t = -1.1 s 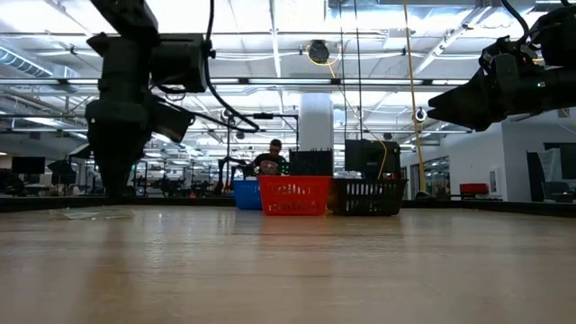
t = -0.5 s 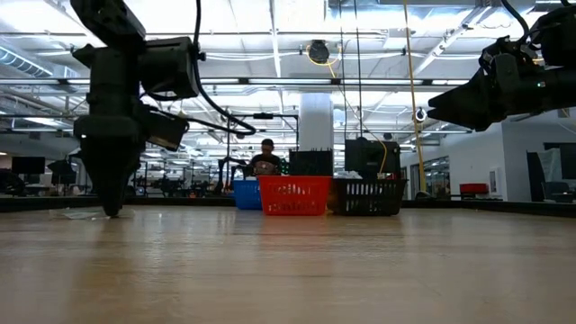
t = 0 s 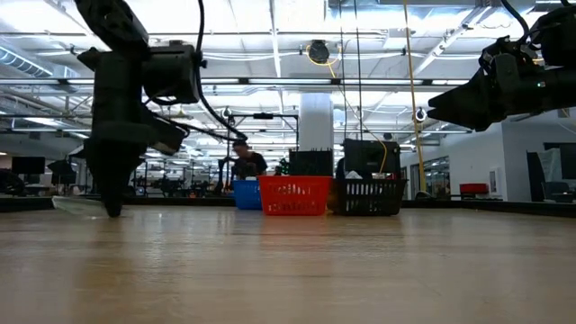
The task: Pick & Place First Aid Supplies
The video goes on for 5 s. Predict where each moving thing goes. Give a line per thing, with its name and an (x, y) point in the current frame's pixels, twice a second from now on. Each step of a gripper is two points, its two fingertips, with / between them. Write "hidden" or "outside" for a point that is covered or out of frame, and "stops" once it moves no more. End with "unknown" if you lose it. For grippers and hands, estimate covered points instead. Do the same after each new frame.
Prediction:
clear plastic packet: (89, 208) (130, 157) (149, 129) (204, 130) (248, 140) (275, 153) (282, 165) (284, 169) (285, 173) stops
robot's left gripper: (105, 215)/(105, 215) (145, 169)/(145, 169) (160, 140)/(160, 140) (210, 146)/(210, 146) (268, 144)/(268, 144) (281, 166)/(281, 166) (280, 170)/(291, 167) (279, 155)/(307, 142) (267, 127)/(280, 108) (218, 128)/(220, 110) (173, 132)/(164, 119)

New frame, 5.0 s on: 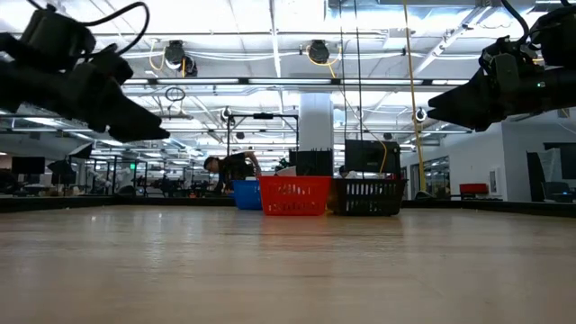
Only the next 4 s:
robot's left gripper: (173, 132)/(164, 119) (164, 118)/(158, 108) (157, 109)/(155, 99) (158, 102)/(156, 90) stops

